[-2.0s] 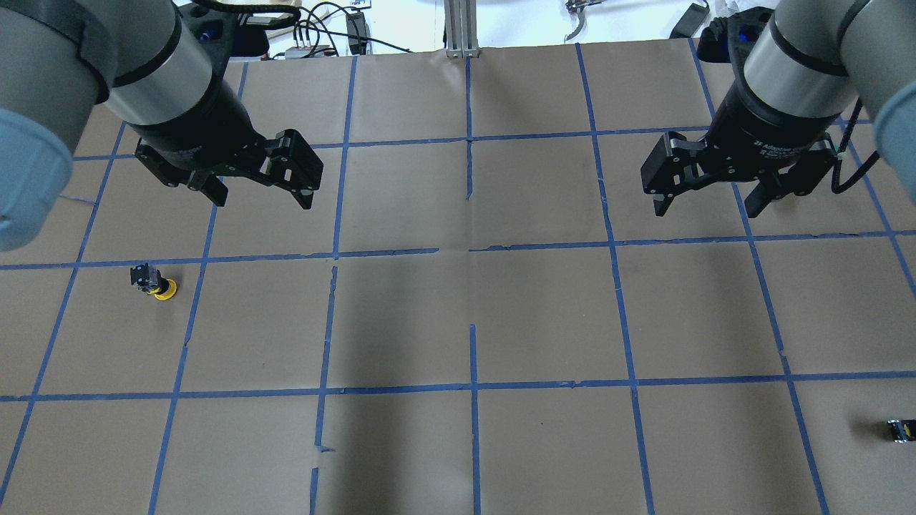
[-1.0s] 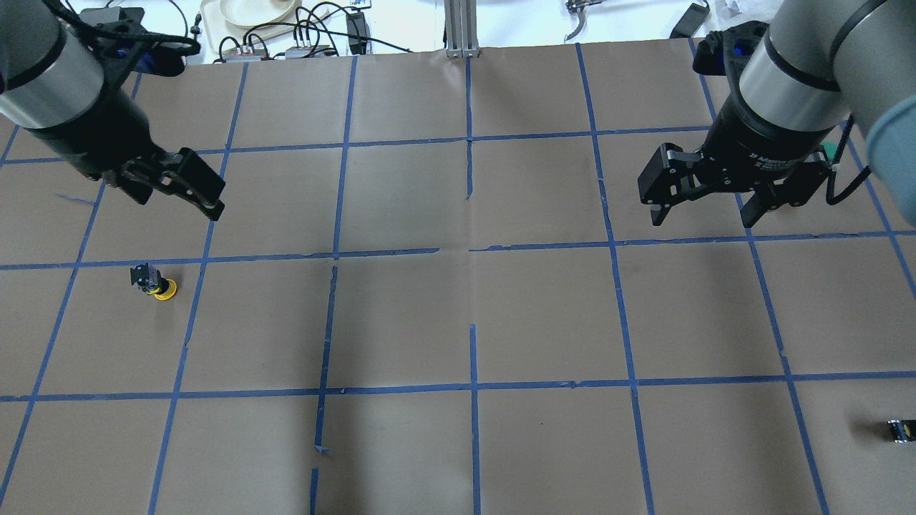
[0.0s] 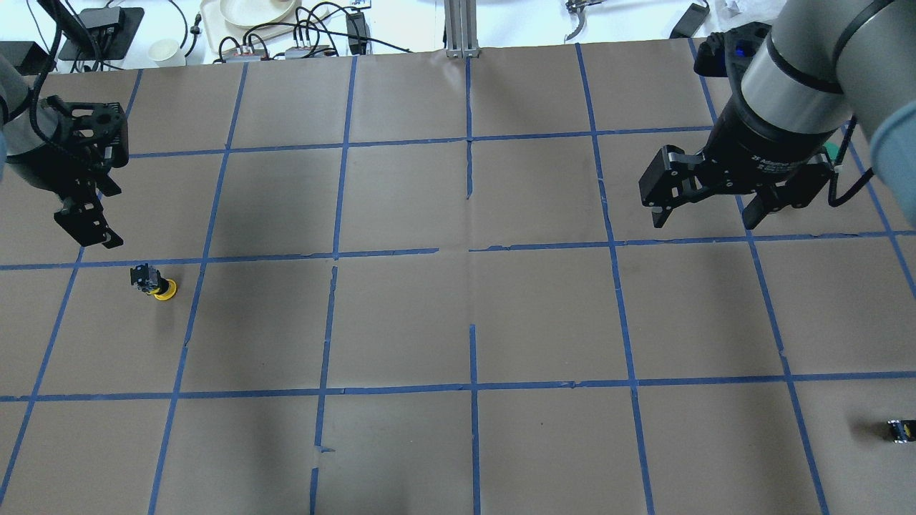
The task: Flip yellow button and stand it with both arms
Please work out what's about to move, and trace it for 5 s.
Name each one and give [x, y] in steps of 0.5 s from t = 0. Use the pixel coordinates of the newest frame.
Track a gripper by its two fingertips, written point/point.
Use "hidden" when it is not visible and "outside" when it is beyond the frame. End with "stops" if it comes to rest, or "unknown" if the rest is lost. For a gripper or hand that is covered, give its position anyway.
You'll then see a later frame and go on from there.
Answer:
yellow push button with black body: [153, 282] [153, 282] [153, 282] [153, 282] [163, 281] [190, 280] [289, 266] [405, 239] [502, 205] [575, 180] [589, 178]
robot's left gripper: [115, 198]/[118, 245] [127, 218]/[124, 265] [145, 250]/[143, 295] [150, 257]/[147, 298] [149, 265]/[148, 285] [205, 264]/[205, 283] [293, 257]/[294, 270] [386, 233]/[386, 239] [497, 198]/[499, 201] [561, 185]/[565, 188] [573, 182]/[577, 186]
robot's right gripper: [662, 219]/[750, 220] [665, 229]/[755, 230] [664, 231]/[755, 232] [663, 246]/[750, 248] [663, 250]/[750, 253] [663, 248]/[750, 251] [661, 238]/[748, 244] [631, 209]/[706, 239] [596, 180]/[660, 226] [598, 149]/[651, 206] [615, 134]/[665, 194]

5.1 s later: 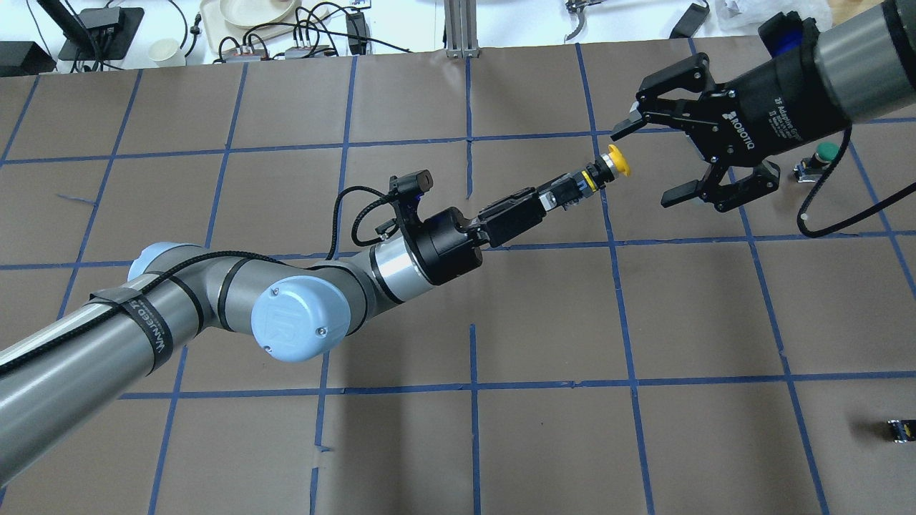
yellow push button with black body: [591, 177] [592, 177] [593, 176] [594, 177] [597, 176] [609, 180] [639, 202] [668, 225] [769, 256] [822, 269] [866, 272]
robot's left gripper: [573, 182]/[577, 186] [572, 179]/[576, 183] [572, 179]/[576, 182] [571, 178]/[575, 181] [567, 175]/[572, 181] [578, 164]/[581, 167] [556, 163]/[560, 168] [490, 173]/[503, 178] [382, 196]/[423, 204] [266, 191]/[332, 197] [194, 197]/[274, 198]
robot's right gripper: [615, 135]/[665, 195] [598, 132]/[645, 194] [595, 137]/[638, 196] [597, 157]/[619, 186] [598, 157]/[619, 185] [611, 152]/[632, 180] [642, 169]/[668, 189] [682, 209]/[712, 212] [771, 238]/[795, 223] [871, 266]/[883, 242] [904, 262]/[908, 234]

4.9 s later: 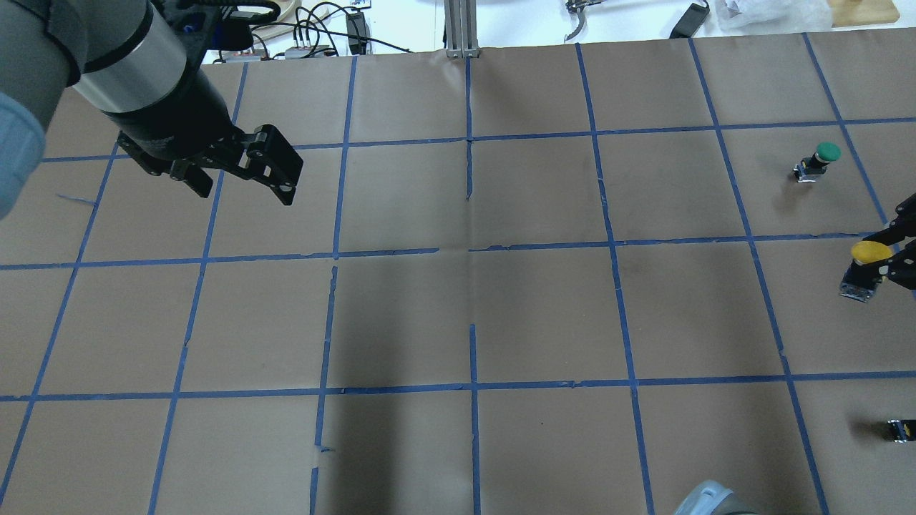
yellow push button with black body: [864, 272] [874, 274] [879, 277] [871, 290] [865, 294] stops
robot's right gripper: [900, 263]/[905, 235] [915, 266]/[915, 238] outside outside/[914, 257] [906, 285]/[903, 257] [913, 289]/[913, 233] outside outside outside [850, 216]/outside [713, 211]/[804, 227]

